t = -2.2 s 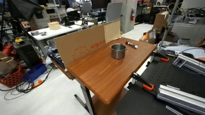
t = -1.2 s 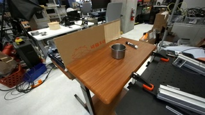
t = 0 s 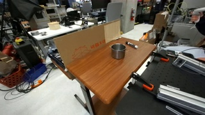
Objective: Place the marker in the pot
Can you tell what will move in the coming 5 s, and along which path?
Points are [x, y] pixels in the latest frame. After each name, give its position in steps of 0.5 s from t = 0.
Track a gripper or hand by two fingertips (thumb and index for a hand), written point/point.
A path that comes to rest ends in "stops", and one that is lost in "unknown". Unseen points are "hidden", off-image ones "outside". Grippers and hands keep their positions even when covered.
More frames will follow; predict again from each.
black and white marker: [132, 45] [132, 45] [132, 45] [132, 45] [132, 45] [132, 45] [132, 45] [134, 44] [134, 44] [132, 43] [129, 39]
human hand: [197, 14]/[192, 16] [191, 19]/[186, 21] [186, 24]/[181, 26] [180, 28]/[175, 30] [176, 33]/[171, 35] [174, 36]/[170, 38] [174, 38]/[169, 40] [174, 38]/[169, 40] [174, 37]/[170, 39] [176, 33]/[171, 35] [178, 29]/[173, 31]
gripper: [161, 11]/[158, 10] [157, 16]/[152, 17] [152, 23]/[145, 23] [146, 28]/[138, 29] [139, 34]/[130, 35] [138, 38]/[129, 40] [136, 42]/[127, 44] [134, 43]/[128, 44] [133, 43]/[130, 44] [132, 43]/[130, 43] [127, 38]/[125, 38]

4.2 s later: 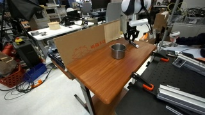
black and white marker: [134, 44] [131, 42] [127, 38] [123, 34] [119, 36] [117, 39] [116, 41] [116, 44] [117, 47] stops
human hand: [175, 36]/[170, 38] [177, 30]/[172, 32] [179, 28]/[174, 30] [182, 27]/[176, 28] [182, 28]/[176, 29] [182, 30]/[177, 29] [182, 32]/[178, 29] [182, 33]/[178, 30] [182, 35]/[178, 32] [183, 32]/[178, 29] [186, 28]/[180, 26]
gripper: [133, 43]/[130, 44] [131, 41]/[128, 42] [126, 35]/[123, 36] [122, 33]/[120, 34] [117, 33]/[114, 34] [113, 34]/[110, 35] [113, 36]/[110, 38] [113, 39]/[110, 40] [113, 43]/[109, 44] [116, 40]/[108, 45] [118, 43]/[107, 48]

